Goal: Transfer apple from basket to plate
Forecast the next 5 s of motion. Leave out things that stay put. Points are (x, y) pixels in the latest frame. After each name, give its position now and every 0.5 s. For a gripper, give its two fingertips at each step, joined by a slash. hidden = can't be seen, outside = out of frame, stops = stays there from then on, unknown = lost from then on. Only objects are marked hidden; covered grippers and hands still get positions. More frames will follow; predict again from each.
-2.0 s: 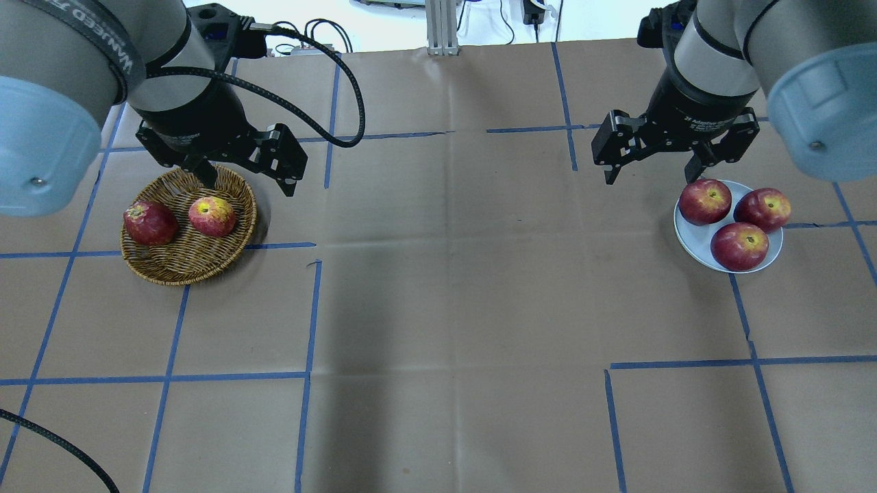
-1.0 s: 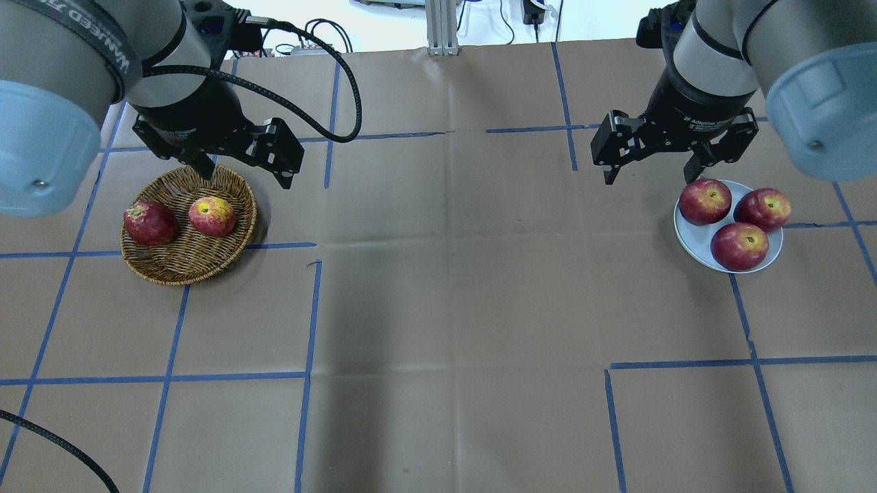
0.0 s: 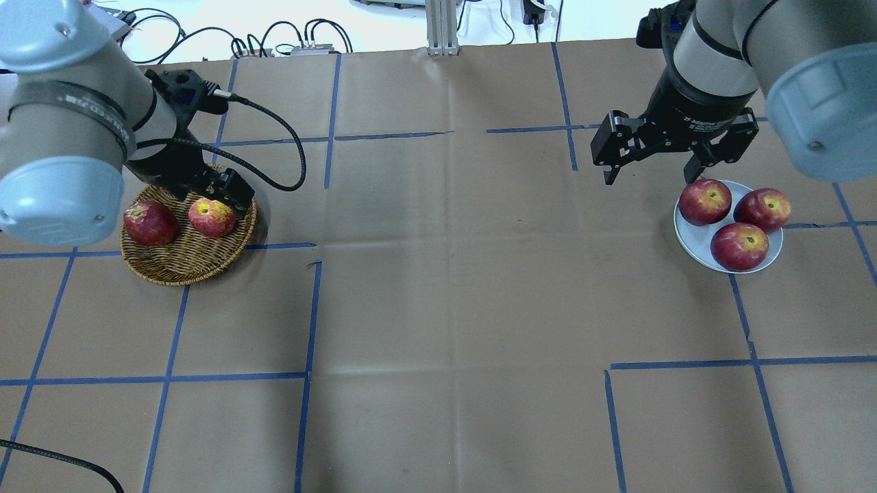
red-yellow apple: (211, 216) (211, 216) (211, 216) (211, 216) (211, 216) (215, 211) (272, 194) (356, 189) (435, 204) (450, 217) (448, 229)
robot's left gripper: (187, 194)/(242, 209) (196, 200)/(240, 218) (194, 191)/(233, 210) (186, 200)/(224, 217) (194, 211)/(230, 225) (206, 214)/(229, 222) (250, 195)/(276, 199) (371, 182)/(400, 182) (434, 204)/(462, 205) (435, 224)/(462, 225) (434, 231)/(461, 233)

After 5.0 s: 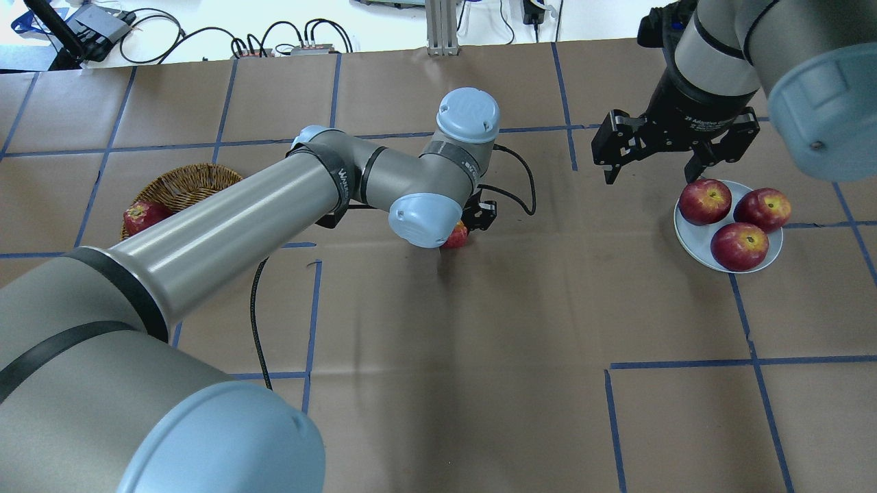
red-yellow apple: (448, 229) (448, 229) (448, 229) (448, 229) (448, 229) (448, 229) (448, 229) (448, 229) (448, 229) (484, 210) (555, 171)
robot's left gripper: (434, 231)/(461, 232) (431, 230)/(464, 232) (414, 204)/(465, 206) (319, 177)/(385, 183) (226, 202)/(304, 212) (204, 212)/(283, 219) (209, 213)/(288, 220) stops
robot's right gripper: (611, 177)/(684, 177) (611, 177)/(684, 177) (611, 177)/(684, 177) (611, 177)/(684, 176) (606, 173)/(680, 173) (514, 171)/(579, 172) (433, 193)/(486, 196) (423, 214)/(471, 216) (428, 232)/(473, 234) (434, 220)/(463, 222) (477, 173)/(512, 174)

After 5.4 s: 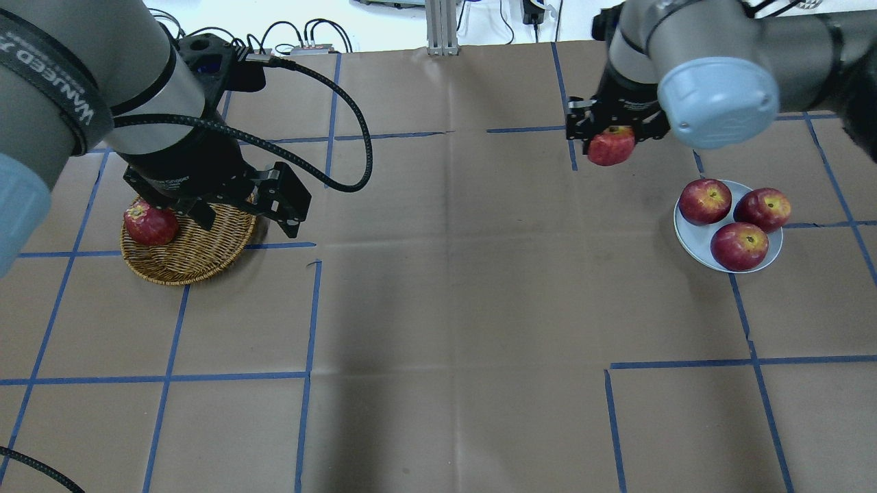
red-yellow apple: (610, 142) (751, 145) (772, 165) (766, 183) (758, 196) (756, 201) stops
robot's right gripper: (587, 149)/(625, 149) (725, 151)/(764, 146) (752, 173)/(785, 167) (735, 193)/(767, 187) (733, 201)/(764, 195) (732, 209)/(763, 203) (730, 208)/(774, 200) (744, 190)/(799, 179) (703, 162)/(768, 152) (619, 181)/(690, 173) (609, 183)/(681, 176)

